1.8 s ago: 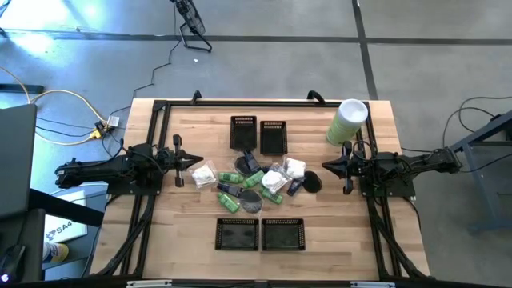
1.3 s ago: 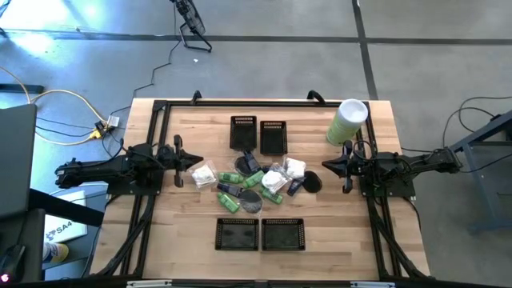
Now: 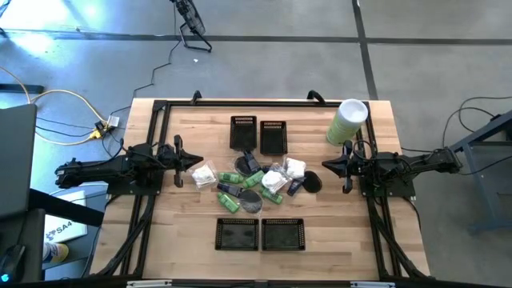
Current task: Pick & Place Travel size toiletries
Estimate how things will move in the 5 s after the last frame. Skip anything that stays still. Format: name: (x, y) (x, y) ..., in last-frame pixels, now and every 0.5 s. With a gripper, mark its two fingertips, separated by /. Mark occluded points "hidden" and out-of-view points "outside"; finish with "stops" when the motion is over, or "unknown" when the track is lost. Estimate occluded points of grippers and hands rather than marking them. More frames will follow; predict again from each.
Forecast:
robot's right gripper: (322, 164)/(322, 164) (322, 163)/(322, 163) (323, 163)/(323, 163) (319, 161)/(319, 161) (316, 156)/(316, 156) (316, 149)/(316, 149) (314, 150)/(314, 150) (312, 150)/(312, 150) (303, 164)/(303, 164) (298, 180)/(298, 180) (292, 182)/(292, 182)

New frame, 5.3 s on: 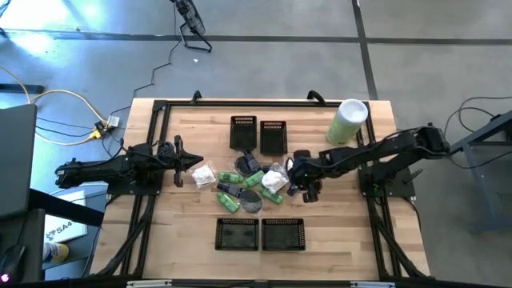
dark blue toiletry bottle: (295, 186) (295, 186) hidden hidden hidden hidden hidden hidden hidden (278, 172) (275, 160)
black round disc: (311, 182) (311, 182) (311, 182) (312, 182) (315, 183) (320, 184) stops
robot's right gripper: (293, 186)/(292, 179) (295, 198)/(290, 187) (294, 199)/(288, 189) (299, 197)/(293, 187) (300, 198)/(293, 188) (300, 196)/(295, 189) (297, 196)/(293, 190) (297, 197)/(293, 192) (292, 196)/(289, 191) (278, 182)/(276, 175) (265, 157)/(266, 150)

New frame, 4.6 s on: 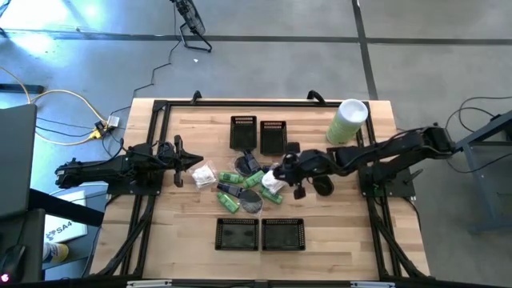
dark blue toiletry bottle: (278, 172) (274, 157) (269, 142) (268, 135) (271, 140) (273, 142) (275, 141) (275, 140) (275, 140) hidden hidden
robot's right gripper: (275, 176)/(274, 169) (265, 151)/(266, 144) (261, 129)/(264, 123) (260, 135)/(263, 131) (266, 135)/(269, 131) (265, 137)/(269, 132) (264, 132)/(269, 124) (276, 130)/(279, 124) (276, 139)/(276, 139) (271, 143)/(271, 143) (268, 145)/(268, 145)

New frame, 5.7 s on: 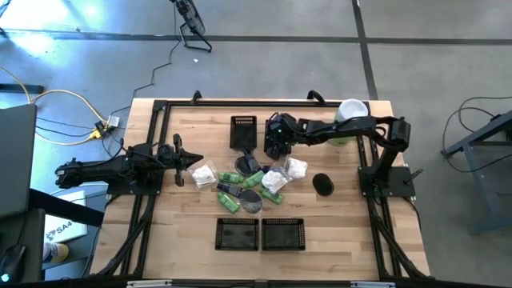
robot's right gripper: (268, 138)/(268, 138) (285, 138)/(285, 138) (307, 155)/(307, 155) (322, 177)/(322, 177) (335, 191)/(335, 191) (338, 199)/(339, 199) (344, 202)/(344, 202) (338, 196)/(338, 196) (332, 193)/(341, 192) (320, 185)/(328, 184) (315, 184)/(321, 182)

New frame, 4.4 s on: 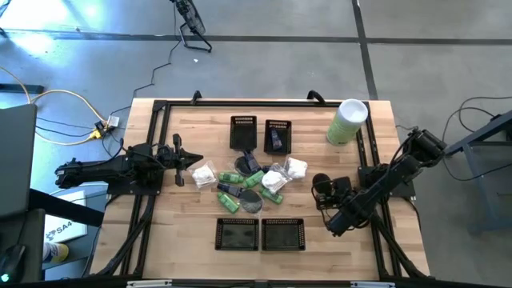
black round disc: (322, 185) (322, 185) (321, 184) (318, 184) (299, 189) stops
robot's right gripper: (325, 190)/(334, 188) (313, 180)/(319, 177) (324, 188)/(327, 188) (320, 191)/(320, 191) (300, 198)/(300, 198) (301, 191)/(301, 191) (319, 193)/(320, 192) (312, 199)/(317, 194) (313, 198)/(315, 195) (311, 185)/(313, 184) (307, 184)/(311, 182)

